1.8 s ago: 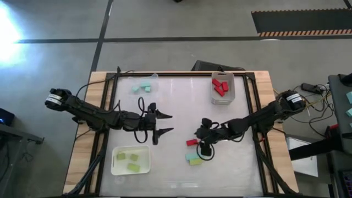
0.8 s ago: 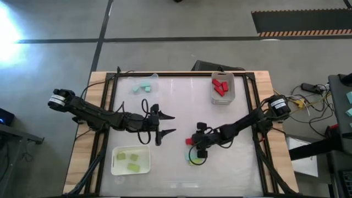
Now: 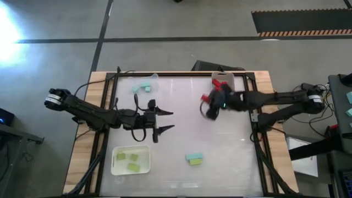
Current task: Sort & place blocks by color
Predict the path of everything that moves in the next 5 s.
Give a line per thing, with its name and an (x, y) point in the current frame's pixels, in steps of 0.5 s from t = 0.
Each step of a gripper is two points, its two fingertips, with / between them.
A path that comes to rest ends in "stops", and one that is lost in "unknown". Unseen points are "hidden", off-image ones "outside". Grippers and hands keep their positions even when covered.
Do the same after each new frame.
red block: (206, 99) (213, 91) stops
teal block: (194, 156) (194, 156) (194, 156) (194, 156) (194, 156) (193, 153) (191, 147) (190, 143) (190, 143) (190, 143) (191, 139)
robot's right gripper: (206, 103)/(208, 100) (220, 84)/(223, 82) (217, 84)/(223, 80) (206, 110)/(208, 105) (199, 143)/(199, 140) (194, 156)/(194, 156) (192, 151)/(192, 151) (189, 141)/(189, 140) (192, 147)/(191, 139) (191, 145)/(191, 140) (191, 142)/(191, 138)

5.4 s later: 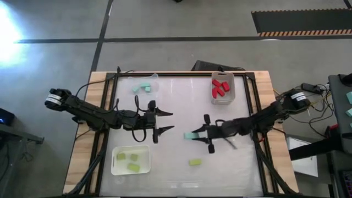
teal block: (191, 135) (191, 131) (191, 130) (190, 129) (190, 130) (174, 110) hidden hidden (144, 85) stops
robot's left gripper: (173, 115)/(174, 126) (176, 115)/(177, 125) (186, 122)/(186, 133) (194, 125)/(194, 137) (194, 127)/(195, 133) (183, 111)/(184, 116) (153, 83)/(155, 87) (142, 82)/(142, 86) (144, 84)/(144, 87) (146, 84)/(146, 88) (145, 81)/(145, 87)
robot's right gripper: (192, 138)/(191, 134) (192, 133)/(192, 128) (191, 132)/(191, 127) (191, 132)/(191, 127) (191, 133)/(190, 127) (193, 124)/(195, 114) (200, 120)/(202, 111) (198, 122)/(199, 114) stops

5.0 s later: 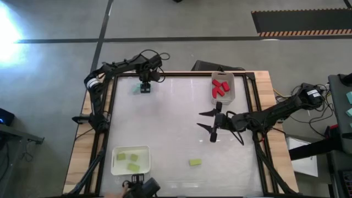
lime green block: (195, 162) (195, 162) (195, 162) (195, 162) (195, 162) (196, 157) (193, 140) (187, 130) (184, 128) (183, 126) hidden
robot's left gripper: (145, 81)/(145, 87) (157, 83)/(158, 91) (172, 112)/(172, 121) (172, 114)/(173, 124) (172, 114)/(173, 124) (175, 118)/(175, 128) (178, 124)/(179, 134) (183, 124)/(183, 134) (185, 122)/(186, 131) (185, 122)/(186, 127) (181, 116)/(182, 121)
robot's right gripper: (197, 123)/(199, 114) (197, 134)/(198, 125) (202, 156)/(200, 147) (202, 167)/(201, 158) (198, 165)/(197, 157) (199, 159)/(199, 155) (191, 143)/(191, 139) (186, 133)/(186, 128) (184, 132)/(184, 127) (184, 130)/(183, 125) (187, 130)/(187, 116)

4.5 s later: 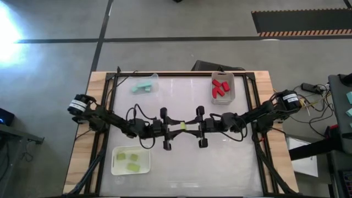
lime green block: (183, 126) hidden hidden hidden hidden hidden (135, 162) stops
robot's left gripper: (185, 122)/(186, 127) (181, 116)/(182, 121) (155, 137)/(156, 141) (138, 157)/(138, 162) (135, 156)/(135, 164) (154, 148)/(154, 151) (157, 126)/(157, 126) (146, 117)/(146, 117) (143, 117)/(143, 117) stops
robot's right gripper: (184, 130)/(183, 125) (187, 130)/(187, 116) (192, 127)/(192, 115) (190, 128)/(191, 116) (190, 128)/(190, 116) (193, 129)/(192, 117) (200, 119)/(201, 112) (213, 109)/(214, 103) (219, 107)/(220, 103) (221, 108)/(221, 107) (223, 108)/(224, 107)

